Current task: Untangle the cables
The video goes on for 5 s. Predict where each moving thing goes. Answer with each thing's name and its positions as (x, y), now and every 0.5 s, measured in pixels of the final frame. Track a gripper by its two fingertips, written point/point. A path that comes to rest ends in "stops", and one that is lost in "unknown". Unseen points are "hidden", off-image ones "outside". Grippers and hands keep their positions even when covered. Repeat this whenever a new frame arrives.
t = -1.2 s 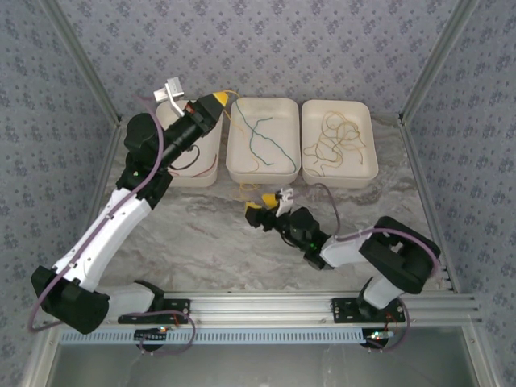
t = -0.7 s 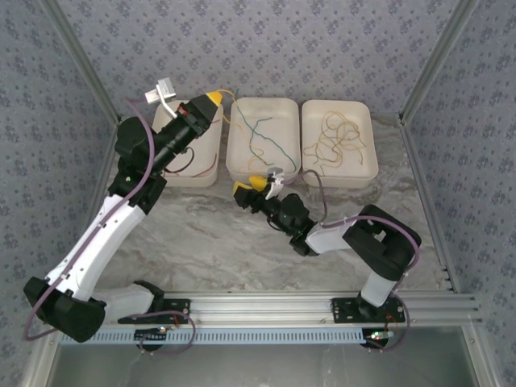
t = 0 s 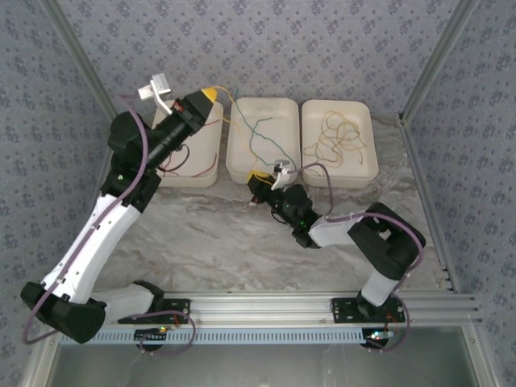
yellow cable: (240, 129) (228, 114) (264, 121) (300, 128) (322, 133) (322, 135) (323, 138) (324, 142) (325, 153) stops
robot's left gripper: (213, 91)/(213, 91) (198, 31)/(199, 31) (263, 53)/(264, 53) (300, 82)/(301, 82) (307, 103)/(307, 103) (308, 117)/(320, 107) (309, 112)/(322, 101) (315, 121)/(328, 111) (321, 137)/(338, 133) (309, 126)/(327, 123) (205, 144)/(227, 138)
robot's right gripper: (250, 172)/(250, 172) (248, 214)/(249, 213) (297, 187)/(298, 187) (340, 159)/(341, 160) (338, 156)/(339, 157) (338, 151)/(345, 156) (349, 144)/(359, 151) (341, 142)/(354, 155) (341, 140)/(352, 152) (353, 149)/(369, 162) (374, 175)/(401, 191)

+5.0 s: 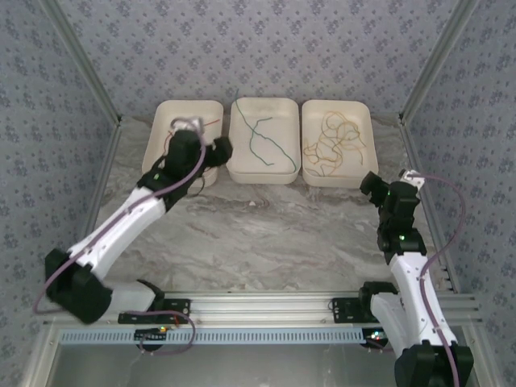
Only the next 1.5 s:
robot's left gripper: (203, 146)/(226, 140) (143, 206)/(175, 202) (139, 205)/(168, 200) (141, 186)/(168, 181)
robot's right gripper: (374, 176)/(401, 191) (349, 197)/(378, 201) (348, 191)/(376, 194) (349, 181)/(376, 184)

